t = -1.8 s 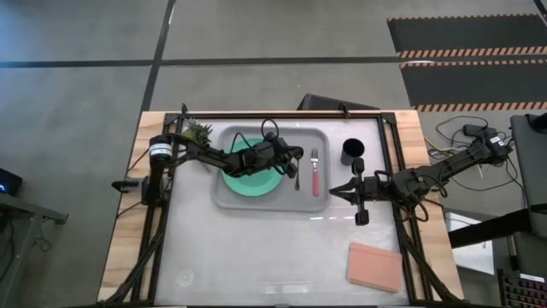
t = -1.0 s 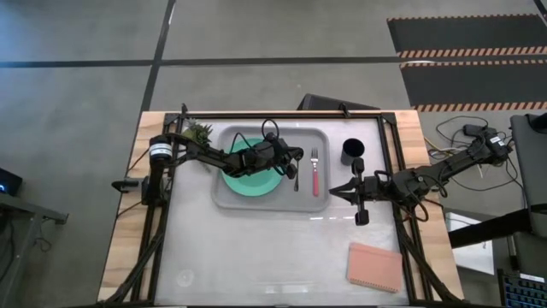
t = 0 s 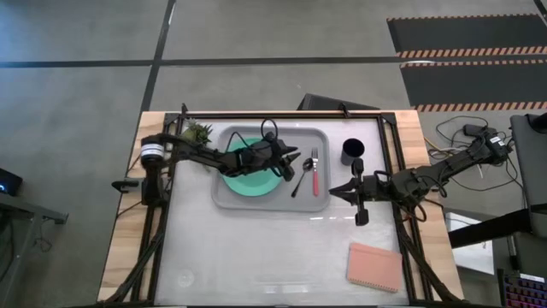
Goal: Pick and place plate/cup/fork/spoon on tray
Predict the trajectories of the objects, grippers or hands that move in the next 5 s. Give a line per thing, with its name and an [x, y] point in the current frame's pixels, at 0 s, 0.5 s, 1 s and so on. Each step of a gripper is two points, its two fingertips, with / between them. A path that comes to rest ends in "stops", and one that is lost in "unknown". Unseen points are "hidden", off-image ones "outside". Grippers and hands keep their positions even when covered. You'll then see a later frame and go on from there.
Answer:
robot's left gripper: [297, 149]/[299, 153] [272, 162]/[273, 168] [246, 158]/[247, 164] [240, 156]/[241, 161] [224, 146]/[226, 152] [214, 145]/[216, 151] stops
robot's right gripper: [330, 192]/[330, 192] [323, 183]/[323, 183] [311, 165]/[311, 165] [305, 161]/[305, 161] [308, 160]/[308, 160] [306, 162]/[306, 162] [300, 156]/[300, 156] [307, 167]/[307, 167] [309, 171]/[309, 171] [305, 171]/[305, 171] [298, 169]/[298, 169]

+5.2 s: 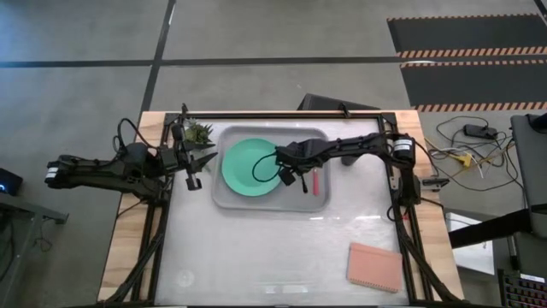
black cup: [352, 151] [352, 151] [352, 151] [352, 151] [352, 151] [352, 151] [352, 151] [352, 151] [352, 152] [350, 150] [337, 138]
robot's right gripper: [298, 167]/[298, 167] [304, 173]/[304, 173] [303, 176]/[303, 176] [302, 179]/[302, 179] [298, 180]/[298, 180] [299, 176]/[299, 176] [325, 153]/[325, 153] [338, 149]/[345, 147] [339, 152]/[347, 149] [343, 152]/[343, 152] [328, 138]/[328, 138]

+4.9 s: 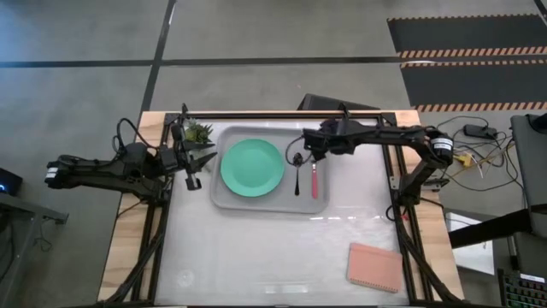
black cup: [341, 140] [321, 131] [313, 130] [303, 132] [293, 133] stops
robot's left gripper: [215, 146]/[216, 152] [214, 146]/[216, 151] [214, 145]/[215, 151] [214, 145]/[216, 151] [214, 145]/[216, 151] [215, 145]/[216, 151] [215, 145]/[216, 151] [215, 145]/[216, 151] [217, 148]/[218, 154] [221, 175]/[221, 180] [212, 178]/[211, 184]
robot's right gripper: [337, 143]/[337, 143] [301, 128]/[301, 128] [293, 128]/[293, 128] [288, 130]/[288, 130] [286, 136]/[286, 136] [285, 137]/[285, 137] [284, 138]/[284, 138] [282, 139]/[285, 135] [278, 139]/[281, 135] [283, 169]/[283, 164] [309, 173]/[310, 168]

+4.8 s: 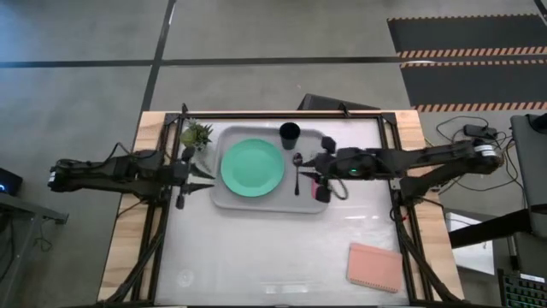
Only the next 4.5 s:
robot's left gripper: [214, 179]/[213, 185] [215, 181]/[214, 186] [217, 183]/[216, 189] [217, 183]/[216, 188] [218, 184]/[217, 189] [220, 186]/[220, 191] [222, 188]/[222, 193] [224, 189]/[223, 194] stops
robot's right gripper: [298, 171]/[299, 166] [322, 178]/[322, 174] [334, 181]/[334, 178] [344, 184]/[344, 184] [351, 187]/[351, 187] [347, 191]/[347, 191] stops

